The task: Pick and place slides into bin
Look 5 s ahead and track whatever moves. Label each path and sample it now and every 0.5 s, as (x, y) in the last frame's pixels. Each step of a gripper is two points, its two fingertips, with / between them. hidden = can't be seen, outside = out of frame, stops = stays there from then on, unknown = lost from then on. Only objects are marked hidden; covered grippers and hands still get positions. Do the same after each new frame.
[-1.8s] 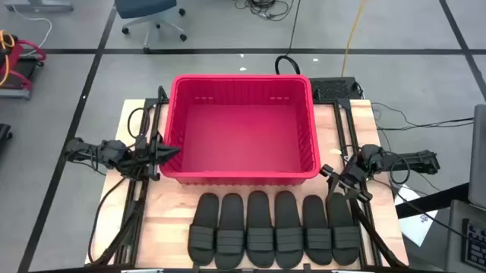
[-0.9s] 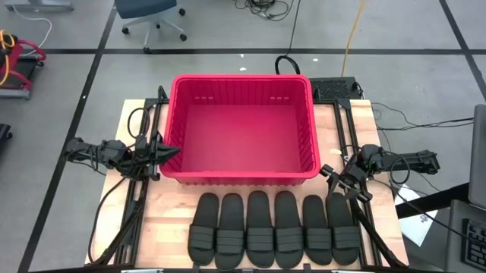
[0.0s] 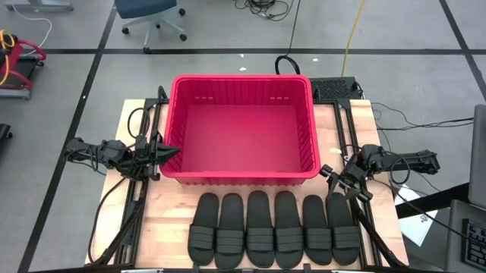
robot's right gripper: (335, 205)/(327, 199) (333, 203)/(325, 197) (324, 194)/(317, 187) (329, 194)/(321, 188) (335, 193)/(327, 186) (337, 191)/(330, 184) (343, 194)/(336, 189) (335, 198)/(330, 194) (328, 200)/(325, 198) (330, 208)/(329, 207) (338, 206)/(337, 208)

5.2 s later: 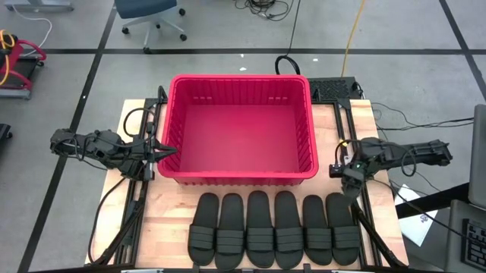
robot's right gripper: (345, 206)/(345, 208) (351, 208)/(351, 208) (330, 197)/(330, 197) (329, 200)/(329, 199) (327, 209)/(325, 208) (326, 217)/(324, 215) (324, 223)/(322, 221) (322, 229)/(320, 226) (327, 231)/(326, 229) (324, 228)/(324, 228) (323, 227)/(323, 227)

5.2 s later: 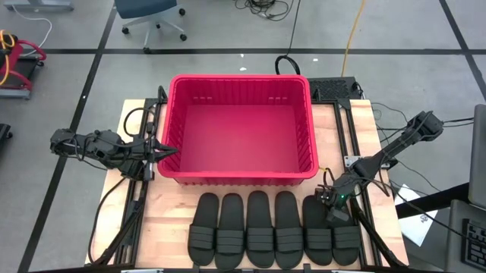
black slide sandal: (317, 231) (317, 231) (317, 231) (317, 231) (317, 232) (317, 233) (320, 237) (324, 238) (332, 229) (327, 200) (312, 168)
robot's right gripper: (324, 227)/(323, 226) (320, 228)/(319, 225) (322, 233)/(320, 230) (323, 235)/(321, 233) (322, 236)/(320, 235) (321, 236)/(321, 236) (323, 238)/(323, 238) (329, 239)/(329, 239) (342, 235)/(342, 235) (340, 205)/(340, 205) (322, 173)/(322, 173)

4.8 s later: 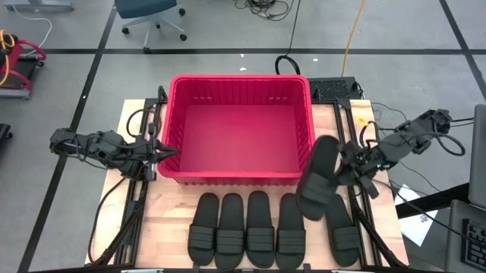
black slide sandal: (317, 178) (303, 149) (285, 117) (266, 114) (266, 119) (265, 125) (264, 129) (262, 129) stops
robot's left gripper: (181, 151)/(181, 153) (188, 146)/(188, 147) (192, 142)/(192, 143) stops
robot's right gripper: (329, 184)/(329, 184) (308, 154)/(308, 154) (286, 115)/(286, 115) (265, 118)/(265, 118) (263, 127)/(263, 127) (262, 127)/(262, 127) (262, 133)/(262, 133) (262, 133)/(262, 133) stops

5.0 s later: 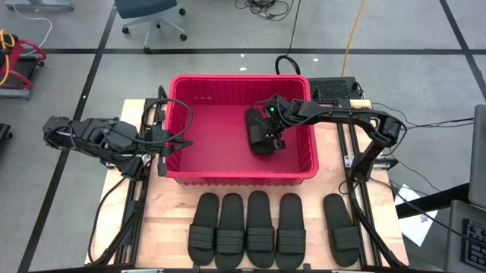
robot's right gripper: (260, 135)/(259, 131) (259, 122)/(259, 117) (281, 127)/(281, 127) (297, 182)/(297, 182) (331, 235)/(331, 235) (352, 256)/(352, 256) (347, 235)/(347, 234) (343, 236)/(341, 228) (344, 236)/(342, 229) (343, 239)/(342, 233) (342, 238)/(342, 235)

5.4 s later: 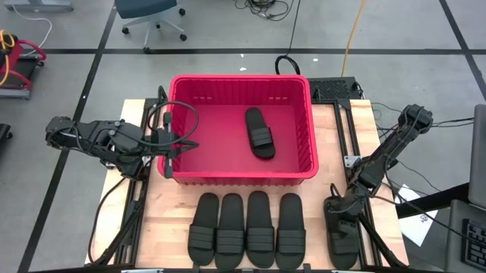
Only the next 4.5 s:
black slide sandal: (342, 233) (344, 237) (345, 213) (324, 175) (302, 136) (288, 120) (281, 119) (285, 122) (288, 124) (285, 127)
robot's left gripper: (199, 144)/(199, 145) (199, 144)/(199, 145) (199, 144)/(199, 145) (199, 144)/(199, 145) (199, 144)/(199, 145) (199, 144)/(199, 145) (199, 144)/(199, 145) (200, 136)/(200, 138) (200, 132)/(200, 133) (200, 130)/(200, 131)
robot's right gripper: (342, 239)/(342, 239) (344, 243)/(344, 243) (346, 221)/(346, 221) (334, 180)/(334, 180) (308, 134)/(308, 134) (276, 115)/(276, 115) (281, 120)/(281, 120) (284, 125)/(284, 125) (290, 131)/(290, 131) (285, 131)/(285, 131)

